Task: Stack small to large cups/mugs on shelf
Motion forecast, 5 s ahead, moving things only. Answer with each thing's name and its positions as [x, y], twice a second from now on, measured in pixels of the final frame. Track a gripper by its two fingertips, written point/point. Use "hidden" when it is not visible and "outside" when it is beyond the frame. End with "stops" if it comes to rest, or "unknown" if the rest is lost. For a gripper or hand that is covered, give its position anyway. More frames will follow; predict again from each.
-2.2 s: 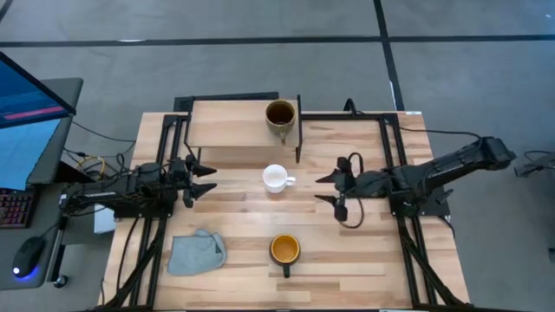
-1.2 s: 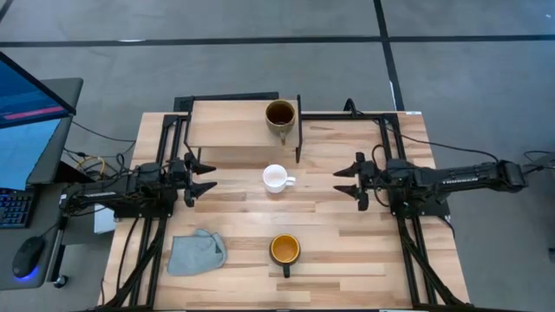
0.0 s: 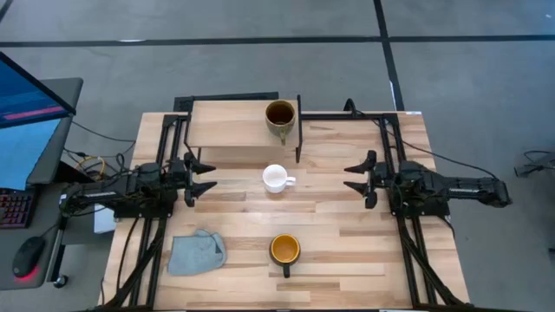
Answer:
robot's left gripper: [217, 169]/[217, 182] [216, 169]/[217, 182] [216, 167]/[217, 181] [215, 165]/[217, 179] [214, 174]/[212, 191] [228, 181]/[227, 199] [253, 192]/[253, 211] [274, 208]/[275, 226] [286, 220]/[287, 238] [286, 224]/[288, 241] [283, 228]/[286, 244]

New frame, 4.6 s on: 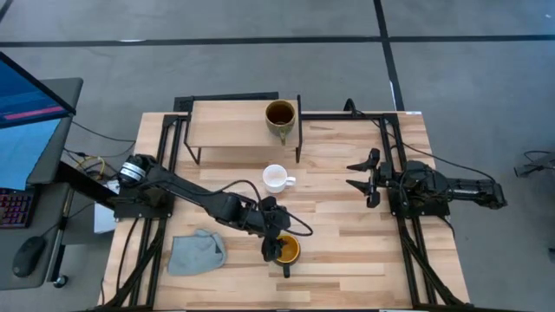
robot's left gripper: [287, 225]/[289, 243] [282, 227]/[285, 243] [283, 227]/[286, 243] [284, 227]/[287, 243] [286, 230]/[288, 240] [288, 234]/[290, 242] [287, 240]/[289, 248] [288, 241]/[288, 245] [289, 239]/[290, 242] [294, 238]/[294, 238] [285, 233]/[285, 234]

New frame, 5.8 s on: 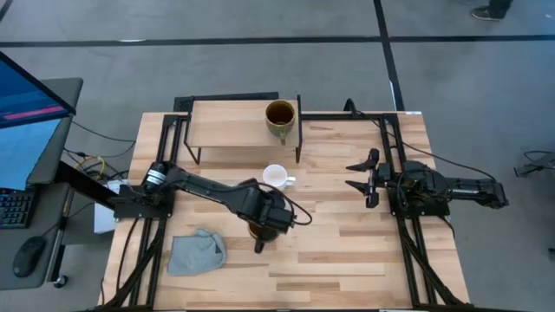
black mug with yellow interior: [265, 228] [258, 197] [245, 154] [232, 119] [238, 123] [240, 118] [245, 118] [244, 119] [244, 120] stops
robot's left gripper: [261, 209]/[262, 209] [254, 179]/[255, 180] [239, 137]/[240, 138] [228, 107]/[228, 108] [236, 112]/[236, 113] [239, 104]/[240, 105] [241, 105]/[242, 106] [240, 107]/[240, 108] stops

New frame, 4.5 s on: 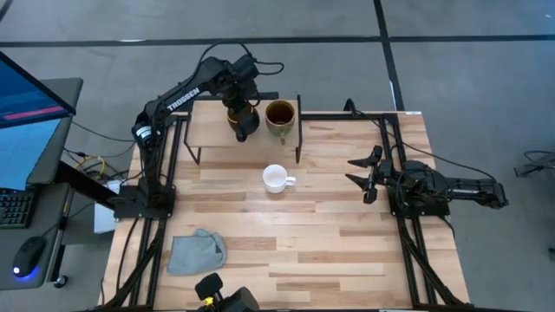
robot's left gripper: [239, 108]/[239, 109] [242, 111]/[242, 111] [241, 108]/[242, 110] [241, 107]/[242, 110] [240, 107]/[243, 110] [242, 104]/[246, 110] [248, 105]/[251, 111] stops

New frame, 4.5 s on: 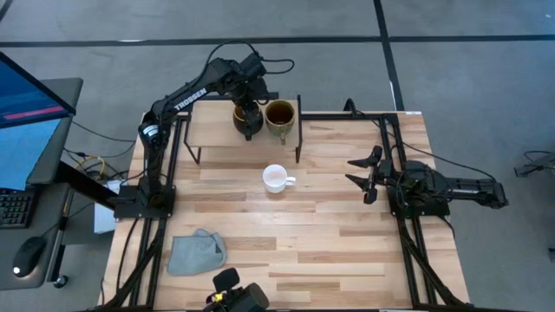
robot's left gripper: [250, 104]/[253, 111] [249, 104]/[253, 113] [248, 104]/[252, 114] [246, 104]/[250, 114] [247, 97]/[252, 107] [243, 92]/[248, 102] [236, 72]/[243, 83] [232, 83]/[239, 95] [227, 116]/[233, 128] [250, 158]/[251, 171] [263, 182]/[263, 195]

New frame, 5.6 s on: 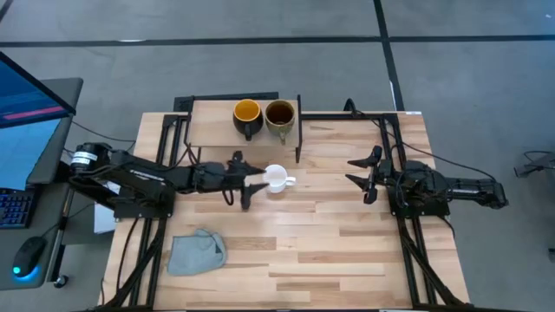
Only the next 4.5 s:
robot's left gripper: [267, 171]/[270, 183] [261, 164]/[266, 172] [261, 166]/[266, 172] [262, 164]/[267, 170] [262, 166]/[269, 174] [260, 166]/[268, 173] [261, 166]/[269, 173] [263, 168]/[272, 176] [256, 168]/[267, 173] [260, 171]/[270, 176]

